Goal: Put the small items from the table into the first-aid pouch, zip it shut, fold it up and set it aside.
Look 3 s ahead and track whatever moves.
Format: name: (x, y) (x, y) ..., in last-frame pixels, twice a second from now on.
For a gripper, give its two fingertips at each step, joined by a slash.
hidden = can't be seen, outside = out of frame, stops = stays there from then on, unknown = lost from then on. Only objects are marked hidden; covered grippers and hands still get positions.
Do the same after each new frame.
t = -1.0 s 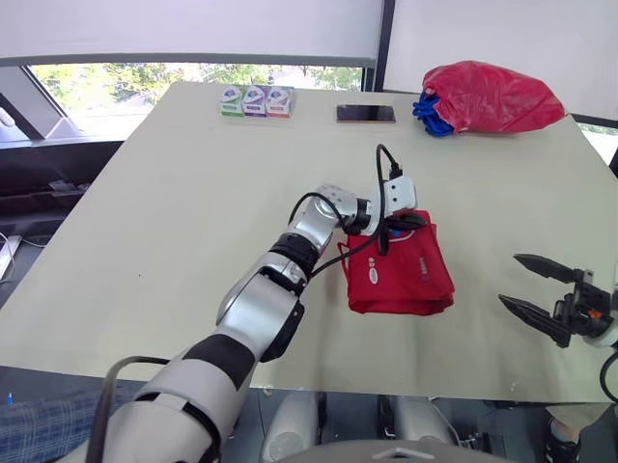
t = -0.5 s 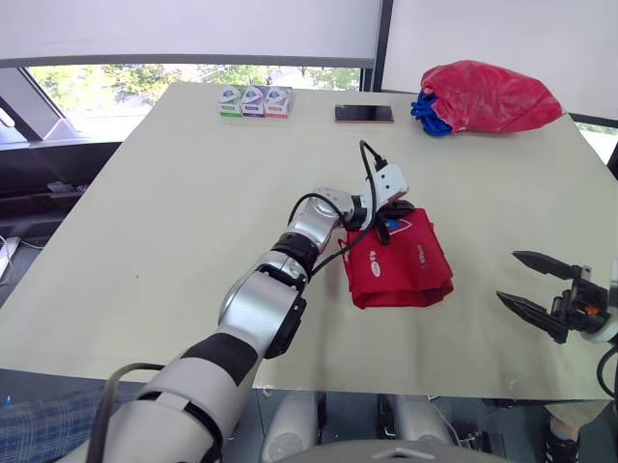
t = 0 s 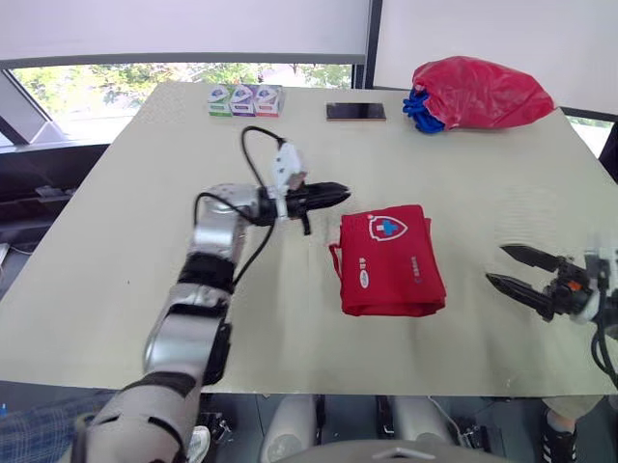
red first-aid pouch: (390, 262) (390, 262) (390, 263) (422, 231) (477, 178) (474, 178) (471, 178)
left gripper: (349, 188)/(351, 194) (317, 207)/(319, 246) (305, 211)/(309, 262) (306, 194)/(315, 243) (305, 170)/(322, 216) (287, 191)/(307, 229) (272, 208)/(295, 240)
right gripper: (499, 247)/(485, 275) (466, 239)/(452, 258) (435, 259)/(427, 268) (454, 242)/(443, 248) (503, 190)/(480, 197) (505, 210)/(477, 209) (506, 226)/(475, 219)

